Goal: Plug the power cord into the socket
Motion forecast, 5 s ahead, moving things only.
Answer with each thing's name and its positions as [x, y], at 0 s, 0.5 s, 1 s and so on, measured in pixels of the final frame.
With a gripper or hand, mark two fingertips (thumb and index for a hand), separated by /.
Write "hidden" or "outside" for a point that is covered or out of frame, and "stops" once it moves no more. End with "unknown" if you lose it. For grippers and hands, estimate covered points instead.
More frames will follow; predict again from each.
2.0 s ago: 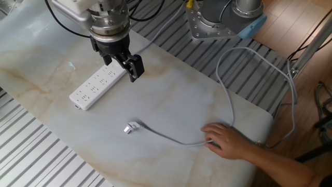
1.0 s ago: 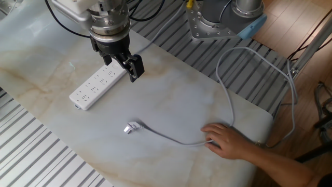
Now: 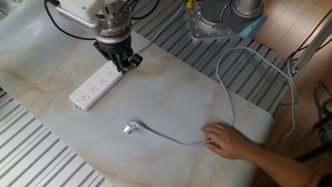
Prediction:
human hand: [205, 144]/[206, 137] [205, 144]/[206, 137] [205, 144]/[206, 137] [205, 144]/[205, 139] [201, 146]/[204, 140] [199, 145]/[201, 140] [198, 144]/[200, 139] [198, 143]/[198, 138] [198, 141]/[197, 136] [197, 144]/[199, 139] [197, 144]/[199, 140]
gripper: [123, 70]/[123, 69] [123, 70]/[123, 70] [123, 70]/[123, 70] [124, 71]/[124, 71] [125, 71]/[125, 71] [125, 71]/[125, 71] [126, 72]/[126, 71] [127, 73]/[127, 73] [131, 75]/[131, 75] [134, 77]/[133, 77] [134, 77]/[134, 77]

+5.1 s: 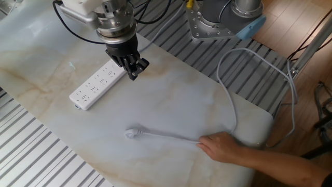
grey power cord plug: [132, 133] [132, 133] [131, 133] [113, 130] [108, 129] [103, 127] stops
human hand: [197, 144]/[199, 140] [196, 144]/[198, 140] [196, 145]/[198, 140] [177, 141]/[179, 137] [172, 140]/[173, 135] [167, 139]/[167, 134] stops

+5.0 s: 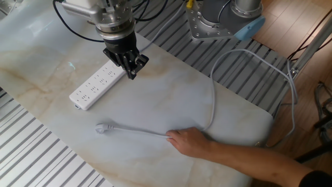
grey power cord plug: [103, 128] [103, 128] [103, 128] [104, 124] [107, 115] [121, 89] [133, 87] [135, 89] stops
human hand: [167, 139]/[167, 133] [167, 139]/[167, 133] [167, 139]/[167, 133] [167, 131]/[167, 126] [169, 120]/[170, 115] [178, 108]/[179, 103] [186, 109]/[187, 105] [187, 113]/[188, 109] stops
gripper: [135, 77]/[130, 76] [137, 72]/[130, 70] [133, 73]/[123, 70] [127, 83]/[117, 81] [122, 96]/[112, 94] [121, 91]/[111, 91] [115, 114]/[106, 115] [119, 114]/[110, 117] [122, 113]/[116, 117] [125, 112]/[116, 118] [132, 97]/[123, 103]

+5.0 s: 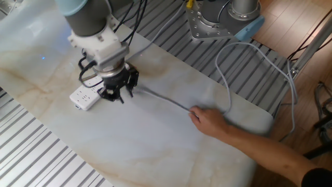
grey power cord plug: [136, 90] [149, 95] [152, 107] [140, 121] [124, 115] [125, 110] [129, 109] [134, 106] [139, 103] [142, 100] [142, 100]
human hand: [189, 114]/[190, 109] [202, 125]/[201, 120] [206, 139]/[203, 134] [199, 147]/[195, 143] [184, 133]/[182, 129] [180, 125]/[179, 119] [174, 125]/[175, 117] [173, 124]/[173, 116] [175, 122]/[173, 115] [176, 121]/[172, 114] [177, 120]/[173, 113]
gripper: [132, 96]/[124, 102] [131, 97]/[124, 102] [131, 94]/[122, 100] [146, 87]/[137, 92] [149, 88]/[142, 92] [149, 90]/[143, 95] [148, 97]/[141, 102] [154, 91]/[146, 97] [158, 82]/[150, 88] [155, 88]/[147, 93] [151, 92]/[143, 97]

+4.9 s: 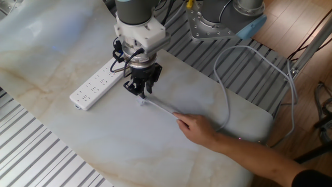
gripper: [151, 91]/[144, 97] [149, 93]/[141, 99] [147, 94]/[139, 100] [145, 96]/[138, 102] [146, 96]/[139, 102] [149, 93]/[140, 101] [149, 93]/[140, 101] [148, 95]/[140, 103] [148, 96]/[140, 103] [148, 96]/[141, 101] [145, 97]/[144, 98]

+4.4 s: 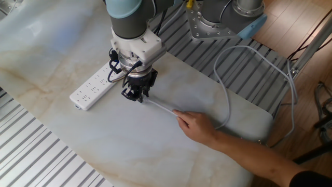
grey power cord plug: [143, 99] [144, 99] [144, 99] [145, 99] [144, 97] [143, 94] [144, 89] stops
white power strip: [100, 84] [100, 84] [100, 84] [100, 84] [100, 84] [100, 84] [100, 84] [115, 93] [126, 98] stops
human hand: [177, 117]/[173, 110] [177, 117]/[174, 111] [178, 118]/[174, 111] [178, 118]/[174, 111] [187, 133]/[183, 127] [187, 131]/[182, 123] [130, 74]/[125, 63] [143, 82]/[137, 70] [151, 89]/[146, 75] [193, 111]/[190, 100] [212, 161]/[208, 158]
gripper: [148, 96]/[141, 101] [145, 97]/[144, 98] [145, 98]/[144, 98] [146, 99]/[146, 99] [145, 97]/[145, 97] [143, 93]/[143, 93] [144, 88]/[144, 88] [142, 87]/[141, 87] stops

